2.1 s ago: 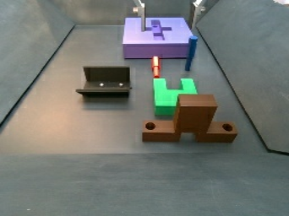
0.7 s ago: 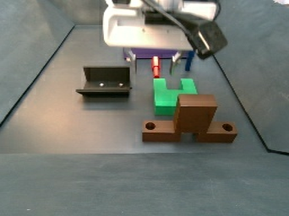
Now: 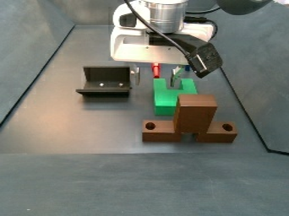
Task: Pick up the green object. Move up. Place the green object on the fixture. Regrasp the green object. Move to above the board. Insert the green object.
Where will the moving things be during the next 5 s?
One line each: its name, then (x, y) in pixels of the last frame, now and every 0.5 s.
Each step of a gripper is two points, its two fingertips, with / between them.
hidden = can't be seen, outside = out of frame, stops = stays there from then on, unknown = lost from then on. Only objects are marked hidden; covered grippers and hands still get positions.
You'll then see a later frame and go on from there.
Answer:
green U-shaped block: (175, 96) (175, 96) (175, 96) (175, 97) (175, 97) (174, 94) (175, 85) (170, 74) (150, 60) (132, 49) (119, 50)
gripper: (137, 82)/(169, 84) (138, 85)/(169, 87) (139, 88)/(170, 90) (149, 89)/(163, 90) (150, 88)/(164, 89) (150, 87)/(163, 88) (149, 73)/(164, 74) (143, 66)/(158, 67) (123, 47)/(139, 49) (109, 33)/(125, 35) (96, 29)/(112, 31)

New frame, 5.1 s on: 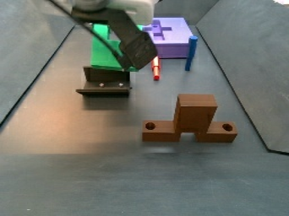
green U-shaped block: (116, 50) (113, 59) (110, 69) (110, 71) stops
gripper: (93, 28)/(110, 30) (86, 31)/(103, 32) (86, 53)/(101, 54) (82, 56)/(109, 58) (77, 42)/(111, 45) (74, 34)/(110, 35) (72, 36)/(108, 34) (65, 37)/(101, 36) (73, 43)/(108, 44) (75, 49)/(109, 50) (73, 51)/(108, 50)

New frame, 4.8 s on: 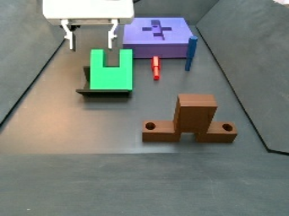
green U-shaped block: (112, 72) (112, 72) (112, 72) (113, 72) (113, 72) (114, 69) (117, 67) (115, 65) (112, 37) (107, 2) hidden
gripper: (73, 49)/(108, 49) (75, 56)/(109, 55) (80, 64)/(113, 64) (81, 68)/(114, 67) (81, 68)/(113, 67) (91, 67)/(106, 66) (95, 65)/(110, 65) (93, 66)/(108, 66) (86, 30)/(103, 30) outside outside

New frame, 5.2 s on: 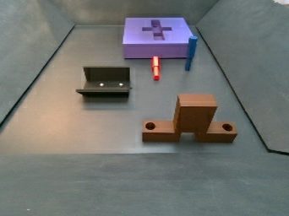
green U-shaped block: hidden hidden hidden hidden hidden (160, 1) (159, 4) (159, 8) (158, 12) (157, 15) (159, 17)
gripper: outside outside outside outside outside outside outside (141, 1)/(152, 2) (140, 6)/(151, 6) (139, 9)/(150, 10) (142, 12)/(153, 12)

